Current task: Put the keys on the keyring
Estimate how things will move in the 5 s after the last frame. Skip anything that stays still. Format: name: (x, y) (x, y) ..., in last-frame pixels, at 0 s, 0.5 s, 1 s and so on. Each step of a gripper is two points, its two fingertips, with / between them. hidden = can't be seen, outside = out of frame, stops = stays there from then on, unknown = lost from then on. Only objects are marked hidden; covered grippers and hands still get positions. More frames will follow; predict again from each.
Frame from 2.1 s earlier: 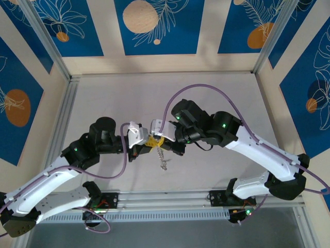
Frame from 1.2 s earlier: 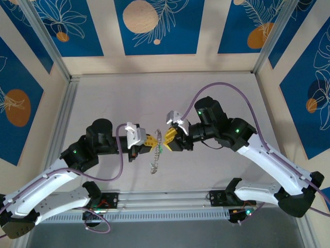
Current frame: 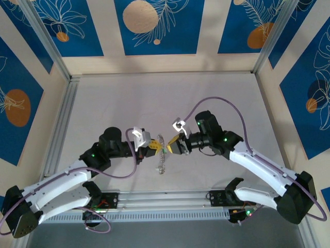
large metal keyring with small rings: (161, 154) (164, 160) (163, 157) (162, 158) (162, 158) (161, 156) (160, 156) (160, 156) (160, 159) stops
key with green tag: (164, 151) (165, 155) (164, 154) (164, 153) (163, 153) (162, 155) (162, 154) (161, 154) (162, 156) stops
key with pale mint tag: (159, 169) (162, 174) (161, 169) (164, 174) (164, 175) (163, 173) (160, 171) (161, 172) (160, 180) (161, 176) (156, 177)
robot's right gripper: (167, 147)/(169, 144) (173, 151)/(175, 147) (167, 156)/(167, 153) (167, 152)/(167, 149) (165, 151)/(165, 151) (163, 153)/(163, 153) (162, 151)/(162, 148) (169, 149)/(170, 143) (162, 153)/(163, 147) (161, 153)/(161, 151) (161, 152)/(161, 152)

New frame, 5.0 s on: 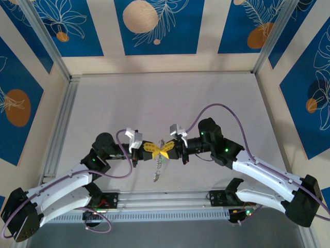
key with green tag: (162, 158) (164, 156) (164, 154) (161, 155) (162, 155) (163, 154) (164, 154) (162, 154) (162, 154) (161, 153) (160, 151)
key with pale mint tag: (156, 177) (161, 173) (162, 171) (162, 175) (161, 177) (163, 170) (161, 177) (157, 181) (159, 176) (154, 174) (152, 171)
robot's left gripper: (159, 150)/(159, 150) (153, 138)/(155, 145) (153, 139)/(155, 145) (156, 143)/(157, 149) (158, 145)/(159, 150) stops
robot's right gripper: (161, 152)/(161, 152) (164, 143)/(164, 143) (166, 151)/(166, 151) (160, 149)/(160, 149) (161, 148)/(161, 147) (162, 148)/(162, 148) (163, 152)/(163, 148) (166, 155)/(166, 150) (162, 151)/(162, 151) (161, 153)/(161, 153) (160, 154)/(160, 154)

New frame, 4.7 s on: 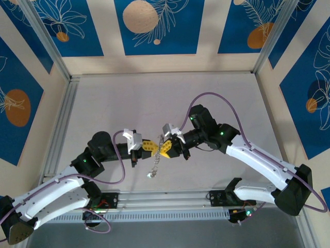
key with pale mint tag: (151, 175) (152, 170) (157, 173) (162, 176) (160, 175) (158, 175) (160, 173) (163, 174) (161, 180) (160, 180) (159, 175)
robot's left gripper: (158, 147)/(158, 147) (158, 147)/(158, 147) (158, 148)/(158, 148) (158, 148)/(158, 148) (158, 148)/(158, 148) (154, 142)/(156, 150) (154, 142)/(156, 149) (158, 146)/(159, 151) (160, 150)/(160, 150) stops
robot's right gripper: (161, 153)/(161, 153) (161, 153)/(161, 152) (165, 149)/(165, 147) (163, 152)/(162, 147) (161, 150)/(161, 150) (164, 147)/(164, 147) (162, 150)/(162, 150) (162, 150)/(162, 150) (163, 150)/(162, 148) (171, 147)/(171, 140) (166, 151)/(165, 147)

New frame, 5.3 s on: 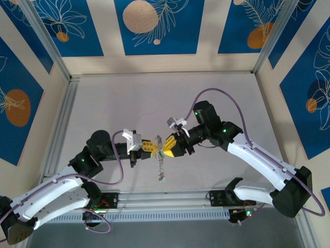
large metal keyring with small rings: (160, 158) (158, 155) (156, 155) (154, 155) (155, 158) (152, 160) (152, 159) (159, 159) (160, 159) (160, 158) (162, 144)
key with green tag: (162, 153) (160, 154) (160, 155) (160, 156) (161, 157) (161, 158) (161, 158) (161, 153) (162, 155) (164, 156) (166, 145)
key with pale mint tag: (162, 178) (158, 175) (151, 173) (144, 171) (147, 176) (147, 180) (145, 181) (163, 179) (165, 179) (163, 179) (167, 158)
robot's left gripper: (158, 148)/(158, 148) (158, 148)/(158, 148) (159, 148)/(159, 148) (159, 148)/(159, 148) (159, 148)/(159, 148) (160, 148)/(160, 148) (159, 147)/(159, 147) (159, 148)/(159, 148) (159, 149)/(159, 149) (160, 149)/(160, 149) (153, 141)/(155, 148)
robot's right gripper: (164, 152)/(163, 149) (162, 151)/(162, 151) (159, 151)/(159, 151) (159, 150)/(159, 150) (159, 149)/(159, 149) (158, 151)/(158, 150) (158, 150)/(158, 150) (168, 151)/(167, 143) (164, 152)/(164, 148) (162, 149)/(162, 149) (166, 134)/(166, 134)

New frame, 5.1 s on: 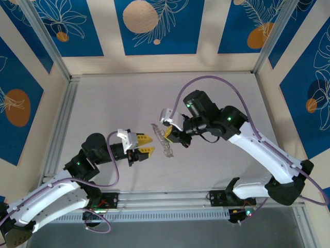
large metal keyring with small rings: (162, 141) (162, 156) (158, 152) (158, 152) (158, 153) (157, 151) (156, 150) (156, 150) (158, 149) (159, 152) (155, 146)
key with green tag: (167, 142) (166, 150) (163, 149) (161, 150) (161, 152) (160, 151) (159, 150) (159, 149) (162, 147) (163, 145) (162, 137)
key with pale mint tag: (168, 152) (163, 180) (152, 167) (157, 170) (160, 172) (159, 169) (156, 172) (153, 171) (147, 166) (158, 178) (157, 162)
robot's left gripper: (152, 140)/(154, 148) (156, 142)/(158, 148) (158, 142)/(160, 147) (159, 145)/(159, 145) (157, 145)/(157, 145) (157, 145)/(157, 145) (157, 144)/(157, 144) (156, 142)/(156, 142) (155, 142)/(155, 142) (156, 140)/(156, 140) (154, 137)/(154, 137)
robot's right gripper: (166, 136)/(166, 136) (164, 144)/(164, 144) (162, 146)/(162, 146) (162, 146)/(162, 146) (169, 148)/(170, 139) (165, 151)/(164, 143) (161, 156)/(159, 147) (159, 152)/(158, 150) (165, 148)/(165, 148) (165, 146)/(165, 146) (166, 137)/(166, 137)

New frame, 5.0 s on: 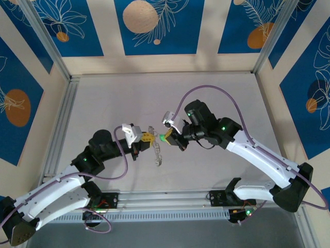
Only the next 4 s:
large metal keyring with small rings: (155, 146) (156, 142) (160, 139) (158, 139) (162, 140) (165, 141) (169, 142) stops
key with green tag: (162, 137) (163, 132) (162, 127) (156, 127) (167, 130) (177, 134) (188, 138) stops
key with pale mint tag: (157, 162) (151, 158) (156, 156) (158, 157) (158, 158) (158, 159) stops
robot's left gripper: (154, 137)/(154, 137) (152, 132)/(155, 137) (146, 127)/(153, 136) (137, 124)/(147, 133) (137, 125)/(148, 133) (137, 124)/(148, 133) (139, 125)/(149, 134) (133, 125)/(149, 134) (104, 124)/(123, 124)
robot's right gripper: (166, 138)/(166, 137) (166, 134)/(166, 134) (165, 129)/(165, 128) (160, 128)/(160, 128) (176, 129)/(176, 129) (184, 132)/(186, 131) (186, 130)/(191, 126) (186, 129)/(200, 121) (195, 123)/(211, 117)

